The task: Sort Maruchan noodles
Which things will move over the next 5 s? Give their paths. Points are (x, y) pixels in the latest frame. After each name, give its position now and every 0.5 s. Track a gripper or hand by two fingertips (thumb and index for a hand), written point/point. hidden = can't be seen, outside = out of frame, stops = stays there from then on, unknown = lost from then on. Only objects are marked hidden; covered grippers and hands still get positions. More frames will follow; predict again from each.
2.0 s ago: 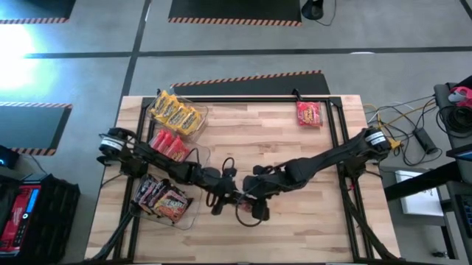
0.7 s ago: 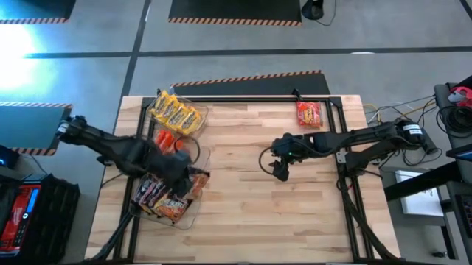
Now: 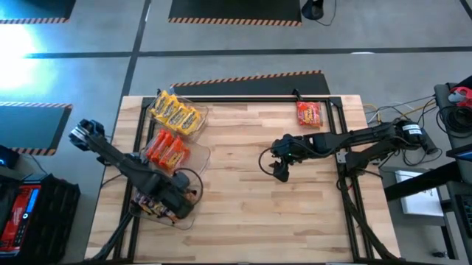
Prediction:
red noodle packet: (309, 114) (309, 114) (309, 114) (309, 114) (309, 114) (296, 124) (281, 137) (266, 149) (264, 147) stops
robot's left gripper: (177, 198)/(181, 202) (178, 202)/(184, 207) (191, 173)/(197, 181) (210, 142)/(215, 150) (216, 134)/(220, 142) (215, 141)/(219, 148) (224, 151)/(228, 158) (230, 153)/(233, 161) (231, 153)/(234, 160) (237, 150)/(241, 155) (248, 148)/(252, 152)
robot's right gripper: (270, 165)/(272, 157) (270, 166)/(272, 158) (276, 157)/(280, 150) (294, 124)/(301, 119) (309, 117)/(316, 113) (299, 128)/(305, 125) (274, 151)/(277, 146) (272, 160)/(276, 154) stops

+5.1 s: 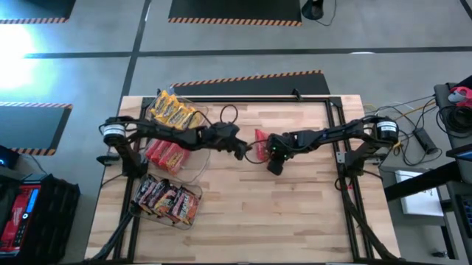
red noodle packet: (262, 145) (260, 144) (259, 143) (257, 143) (257, 142) (256, 141) (255, 141) (253, 141) (251, 141) (240, 130) (203, 138)
robot's left gripper: (247, 144)/(252, 148) (247, 144)/(252, 146) (250, 143)/(255, 145) (251, 143)/(256, 145) (252, 141)/(257, 144) (250, 141)/(255, 143) (249, 137)/(255, 140) (249, 141)/(254, 144) (249, 143)/(252, 145) (237, 131)/(240, 134) (201, 131)/(205, 135)
robot's right gripper: (272, 159)/(273, 157) (268, 159)/(269, 156) (266, 159)/(267, 157) (263, 158)/(264, 156) (261, 157)/(262, 155) (260, 157)/(260, 155) (258, 156)/(258, 154) (257, 156)/(258, 154) (260, 156)/(261, 153) (265, 152)/(266, 149) (266, 147)/(267, 144)

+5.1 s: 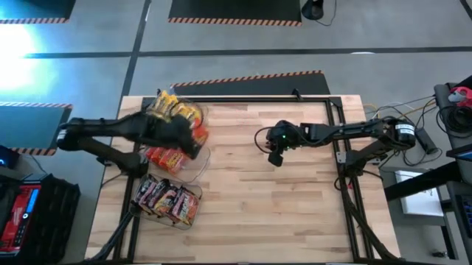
red noodle packet: (195, 140) (191, 146) (186, 153) (184, 158) stops
robot's left gripper: (191, 137)/(195, 140) (179, 155)/(184, 158) (178, 156)/(184, 160) (175, 141)/(182, 145) (170, 120)/(177, 125) (175, 126)/(182, 130) (177, 127)/(183, 131) (177, 129)/(183, 133) (192, 138)/(196, 144) (199, 144)/(202, 152) (191, 142)/(194, 149)
robot's right gripper: (266, 147)/(266, 144) (265, 146)/(265, 144) (265, 146)/(265, 144) (266, 141)/(266, 139) (279, 137)/(280, 134) (288, 138)/(289, 136) (293, 134)/(295, 133) (299, 129)/(301, 128) stops

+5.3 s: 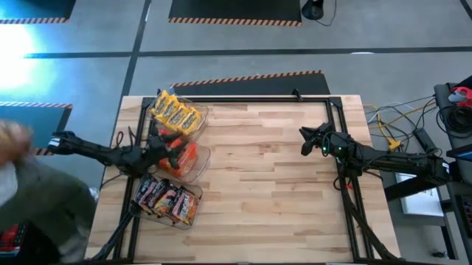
human hand: (12, 124)/(28, 129) (16, 49)/(28, 49) (46, 16)/(55, 21) outside outside outside outside outside outside outside outside
robot's left gripper: (184, 133)/(188, 140) (181, 135)/(184, 142) (175, 127)/(181, 134) (165, 121)/(172, 124) stops

